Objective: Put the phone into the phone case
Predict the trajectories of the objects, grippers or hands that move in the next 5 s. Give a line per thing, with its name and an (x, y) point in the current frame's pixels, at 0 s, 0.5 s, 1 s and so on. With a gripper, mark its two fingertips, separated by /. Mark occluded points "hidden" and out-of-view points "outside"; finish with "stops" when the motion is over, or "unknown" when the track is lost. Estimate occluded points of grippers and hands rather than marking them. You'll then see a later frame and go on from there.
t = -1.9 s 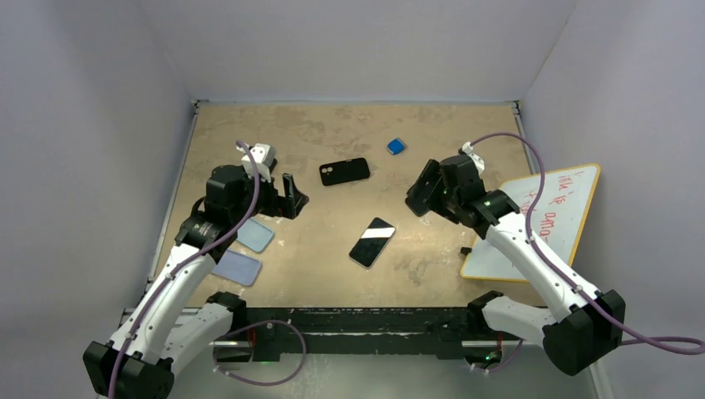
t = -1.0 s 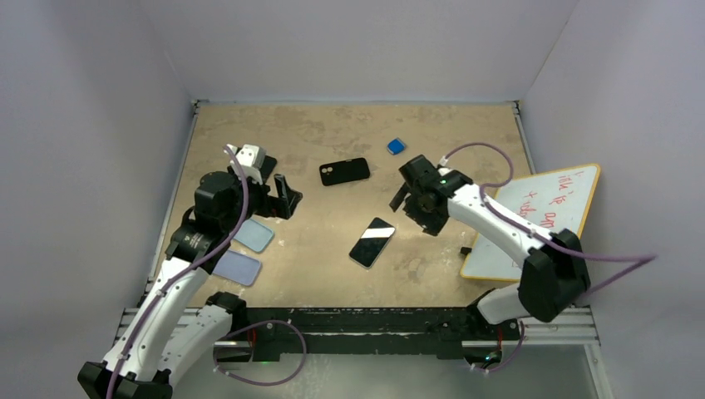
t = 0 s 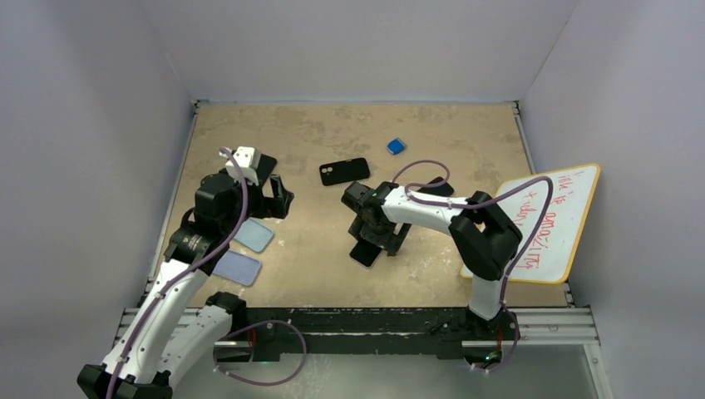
black phone with glossy screen: (372, 242) (373, 244) (378, 247) (390, 251) (390, 252) (390, 252) (390, 252) (390, 253) (392, 254) (395, 254) (399, 255)
black phone case: (344, 171) (344, 171) (344, 171) (344, 171) (344, 171) (344, 171) (344, 180) (341, 205) (344, 211) (348, 207) (342, 227)
robot's left gripper: (259, 189)/(292, 194) (256, 188)/(289, 192) (260, 190)/(292, 192) (293, 155)/(318, 154) (321, 158)/(337, 159) (325, 160)/(338, 162) (328, 185)/(331, 185) (325, 225)/(326, 225) (326, 215)/(327, 215) (325, 210)/(326, 211) (320, 225)/(321, 226)
robot's right gripper: (362, 238)/(389, 252) (362, 240)/(388, 256) (368, 242)/(389, 256) (379, 248)/(400, 260) (379, 249)/(400, 260) (379, 249)/(400, 260) (379, 249)/(400, 260) (378, 251)/(400, 260) (379, 252)/(402, 259) (383, 256)/(405, 258) (388, 259)/(410, 258)

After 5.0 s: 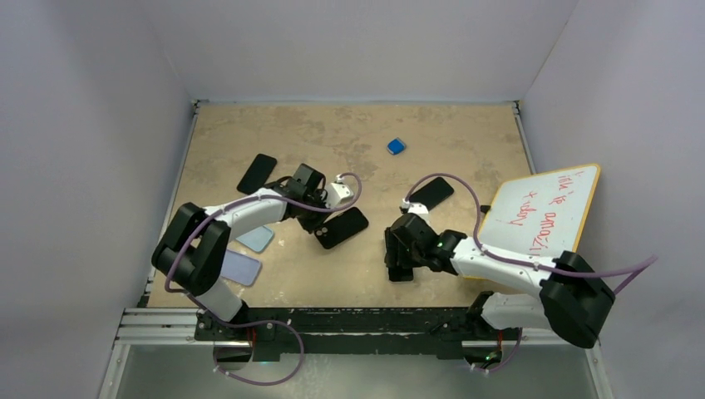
black phone with glossy screen: (399, 255) (400, 255) (401, 255) (401, 255) (401, 254) (396, 250) (388, 246) (368, 227) (357, 234) (347, 243) (346, 245)
black phone case: (342, 228) (344, 236) (346, 239) (346, 239) (349, 240) (351, 249) stops
robot's left gripper: (320, 226)/(321, 228) (329, 216)/(335, 238) (313, 193)/(340, 207) (313, 231)/(330, 231) (321, 243)/(325, 243) (328, 239)/(330, 240) (316, 216)/(339, 224) (289, 189)/(317, 191) (260, 188)/(293, 190) (248, 192)/(283, 193) (243, 192)/(279, 192)
robot's right gripper: (388, 259)/(410, 258) (391, 260)/(413, 258) (390, 258)/(412, 257) (390, 260)/(412, 258) (390, 258)/(412, 256) (386, 255)/(407, 252) (379, 252)/(398, 245) (362, 237)/(380, 225) (345, 237)/(358, 218) (341, 255)/(349, 234) (341, 258)/(349, 237)

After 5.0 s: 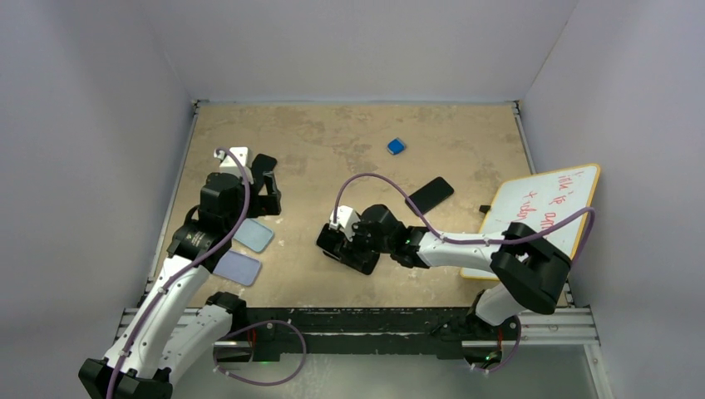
black phone with glossy screen: (346, 245) (350, 247) (354, 250) stops
robot's left gripper: (243, 192)/(279, 193) (244, 193)/(279, 193) (254, 194)/(284, 195) (308, 229)/(319, 228) (324, 236)/(331, 234) (340, 241)/(341, 241) stops
robot's right gripper: (341, 258)/(349, 237) (346, 258)/(355, 238) (349, 259)/(359, 239) (353, 263)/(364, 243) (353, 263)/(364, 243) (353, 264)/(364, 243) (340, 249)/(363, 233) (371, 266)/(389, 268) (381, 265)/(392, 270) (376, 262)/(383, 265) (376, 261)/(383, 266)

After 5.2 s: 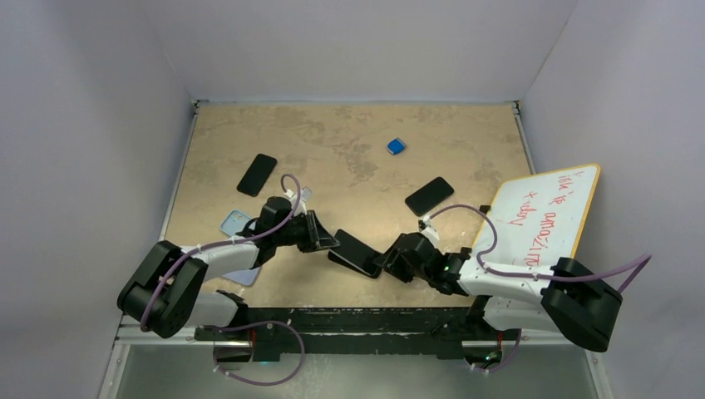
robot's left gripper: (336, 244)/(338, 243) (336, 244)/(338, 244) (340, 231)/(342, 231) (335, 232)/(343, 232) (326, 231)/(347, 232) (312, 223)/(331, 222) (320, 241)/(329, 240) (334, 232)/(337, 231) (333, 228)/(341, 227) (341, 234)/(343, 234) (343, 238)/(346, 237)
robot's right gripper: (375, 261)/(384, 268) (371, 264)/(377, 268) (369, 263)/(375, 267) (370, 264)/(376, 268) (369, 260)/(380, 265) (361, 244)/(378, 244) (358, 238)/(371, 236) (359, 249)/(367, 248) (361, 250)/(370, 250) (362, 245)/(368, 246) (360, 243)/(367, 246)

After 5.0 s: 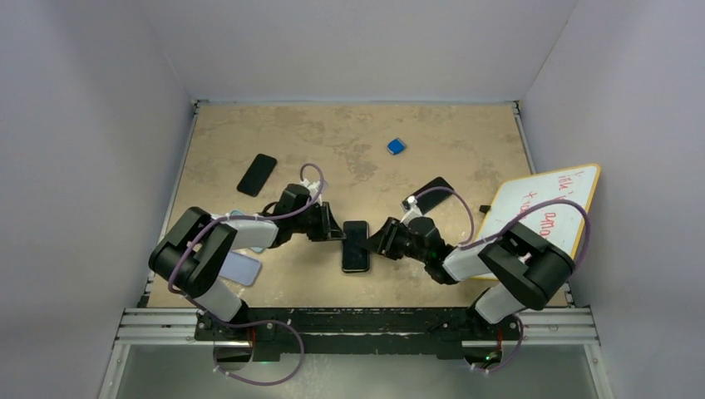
black phone with glossy screen: (355, 246) (354, 248) (350, 231) (350, 224) (350, 226) (350, 221) (350, 216) (350, 210) (350, 209) (350, 217) (350, 225)
black phone case: (355, 247) (354, 248) (350, 231) (350, 224) (350, 226) (350, 221) (350, 216) (350, 210) (350, 209) (350, 217) (350, 225)
robot's left gripper: (343, 238)/(346, 238) (342, 246)/(345, 245) (323, 207)/(336, 205) (328, 200)/(333, 206) (330, 203)/(328, 208) (332, 203)/(332, 203) (331, 200)/(333, 201) (340, 212)/(343, 212) (347, 218)/(348, 218) (344, 227)/(345, 229) (345, 231)/(346, 233)
robot's right gripper: (360, 243)/(367, 246) (360, 244)/(360, 245) (358, 224)/(358, 224) (360, 218)/(360, 218) (360, 221)/(360, 221) (358, 222)/(358, 222) (356, 219)/(356, 219) (361, 206)/(361, 206) (360, 208)/(361, 208) (353, 205)/(359, 195) (351, 203)/(356, 195)

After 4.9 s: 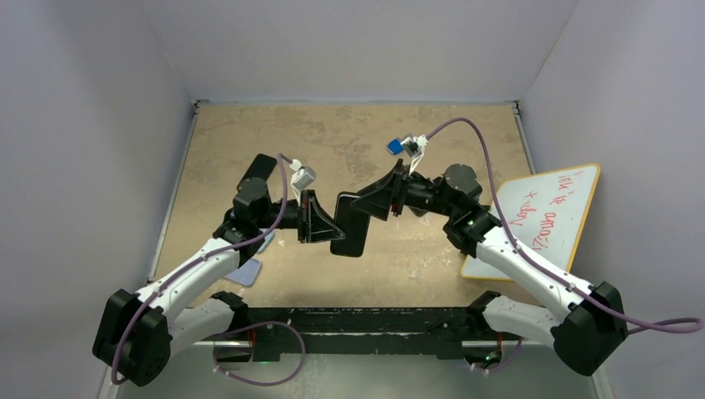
black phone with glossy screen: (350, 225) (350, 226) (352, 224) (352, 222) (352, 236) (352, 236) (352, 230) (352, 225) (352, 216) (357, 210) (358, 209)
black phone case: (350, 225) (350, 226) (352, 224) (352, 222) (352, 236) (352, 236) (352, 230) (352, 225) (352, 216) (357, 210) (358, 209)
robot's left gripper: (345, 231)/(345, 233) (345, 232)/(345, 234) (347, 229)/(347, 231) (346, 222)/(347, 228) (336, 196)/(341, 205) (341, 200)/(344, 209) (341, 202)/(341, 203) (319, 188)/(336, 205) (294, 195)/(318, 209) (292, 199)/(316, 213) (288, 200)/(315, 214)
robot's right gripper: (351, 203)/(356, 194) (354, 199)/(354, 199) (354, 198)/(356, 196) (353, 201)/(354, 200) (354, 216)/(354, 215) (353, 216)/(353, 215) (352, 214)/(352, 213) (352, 211)/(353, 211) (354, 194)/(355, 194) (365, 179)/(372, 182) (391, 161)/(415, 171)

